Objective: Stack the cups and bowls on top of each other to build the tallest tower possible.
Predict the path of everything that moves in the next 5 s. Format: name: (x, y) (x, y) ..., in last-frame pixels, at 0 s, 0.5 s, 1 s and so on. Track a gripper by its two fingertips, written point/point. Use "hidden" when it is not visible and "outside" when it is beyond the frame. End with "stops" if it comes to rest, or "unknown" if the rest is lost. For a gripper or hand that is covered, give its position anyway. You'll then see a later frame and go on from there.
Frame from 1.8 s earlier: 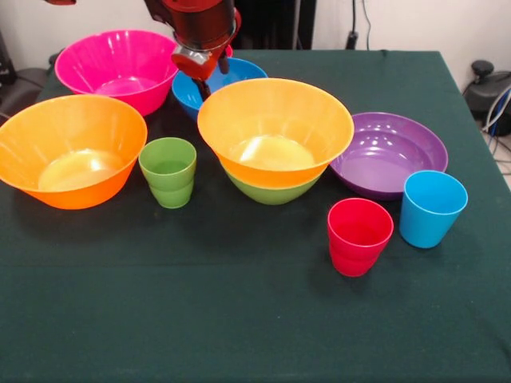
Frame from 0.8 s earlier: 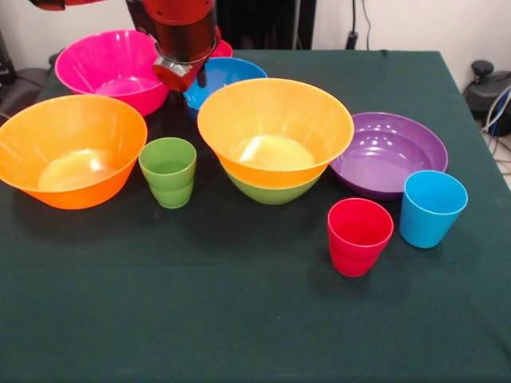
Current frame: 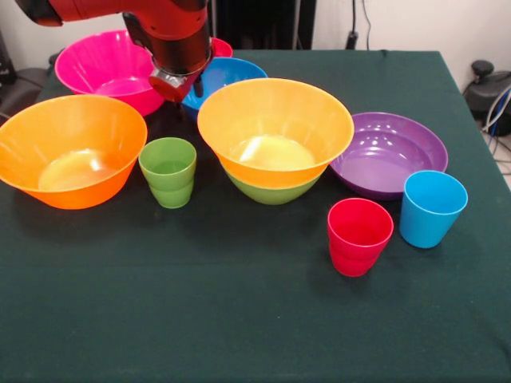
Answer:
blue bowl: (220, 92) (220, 92) (226, 86) (229, 84) (229, 84) (229, 84) (227, 76) (229, 77) (232, 78) (239, 64) (256, 36)
small red bowl: (204, 60) (204, 60) (204, 60) (204, 60) (204, 60) (204, 60) (201, 56) (195, 52) (191, 49) stops
gripper: (201, 95)/(188, 114) (198, 94)/(185, 112) (205, 96)/(192, 114) (206, 98)/(193, 116) (206, 98)/(193, 116) (206, 98)/(193, 116) (205, 101)/(194, 116) (206, 106)/(206, 107) (204, 105)/(204, 106) (208, 85)/(208, 85) (223, 56)/(223, 56)

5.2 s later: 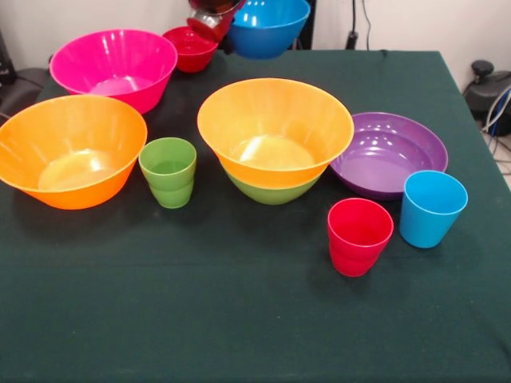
blue bowl: (267, 25) (296, 9) (315, 3) (332, 17) (340, 51) (339, 84) (318, 96) (302, 87) (299, 83) (296, 85) (290, 88)
gripper: (234, 45)/(234, 45) (266, 22)/(266, 22) (285, 11)/(285, 11) (300, 33)/(300, 33) (299, 72)/(299, 72) (296, 112)/(296, 112) (274, 120)/(274, 120) (258, 105)/(258, 105) (259, 104)/(259, 104) (255, 105)/(255, 105) (249, 109)/(249, 109)

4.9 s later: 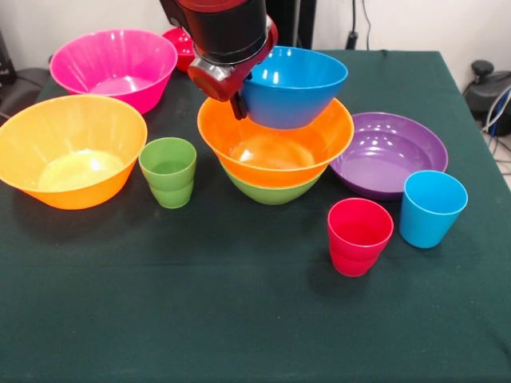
blue bowl: (291, 87) (287, 97) (275, 132) stops
gripper: (250, 108)/(250, 108) (251, 113)/(247, 117) (258, 107)/(239, 129) (257, 108)/(238, 130) (254, 103)/(234, 127) (219, 99)/(196, 122) (208, 124)/(183, 147) (181, 156)/(159, 181) (143, 169)/(130, 196) (107, 168)/(99, 197) (84, 168)/(74, 197)

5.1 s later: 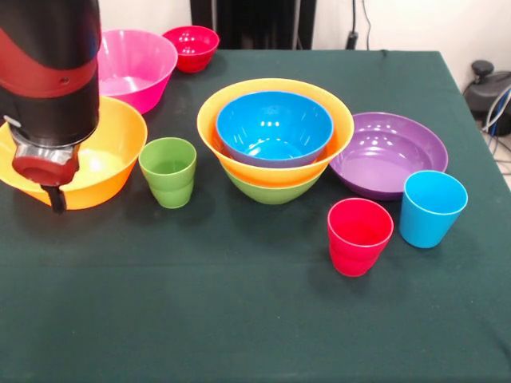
large orange bowl: (70, 152) (70, 152) (70, 152) (70, 152) (71, 150) (77, 148) (87, 128) (91, 107) (97, 70) (119, 32) (150, 24)
gripper: (76, 170)/(67, 199) (65, 183)/(56, 212) (69, 192)/(61, 220) (76, 190)/(68, 217) (69, 194)/(69, 194) (61, 189)/(61, 189) (55, 166)/(55, 166) (47, 146)/(47, 146) (47, 111)/(47, 111) (85, 66)/(85, 66) (163, 72)/(163, 72)

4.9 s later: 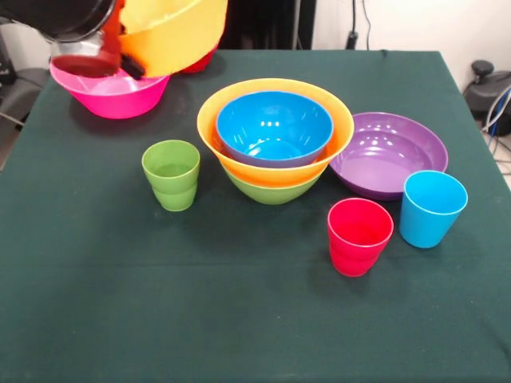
large orange bowl: (145, 20) (196, 65) (236, 87) (260, 64) (291, 64) (283, 100) (263, 93) (257, 85) (257, 82) (267, 86) (278, 93)
gripper: (143, 60)/(143, 60) (202, 109)/(202, 109) (243, 134)/(243, 134) (272, 107)/(272, 107) (296, 96)/(296, 96) (274, 126)/(274, 126) (241, 120)/(241, 120) (227, 110)/(227, 110) (229, 108)/(229, 108) (242, 114)/(242, 114) (255, 123)/(255, 123)

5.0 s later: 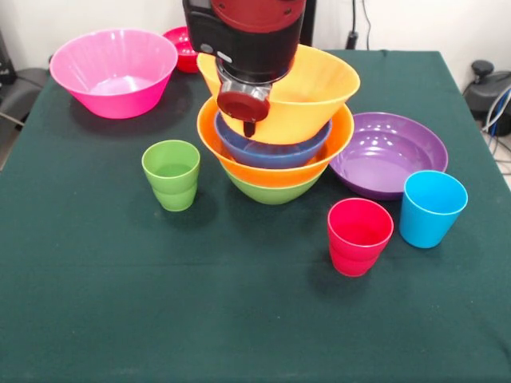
gripper: (255, 124)/(255, 124) (257, 129)/(257, 129) (262, 130)/(262, 130) (271, 131)/(271, 131) (283, 125)/(276, 151) (288, 137)/(281, 165) (304, 134)/(298, 163) (324, 126)/(318, 156) (355, 160)/(347, 189) (426, 170)/(413, 196) (459, 160)/(439, 182)

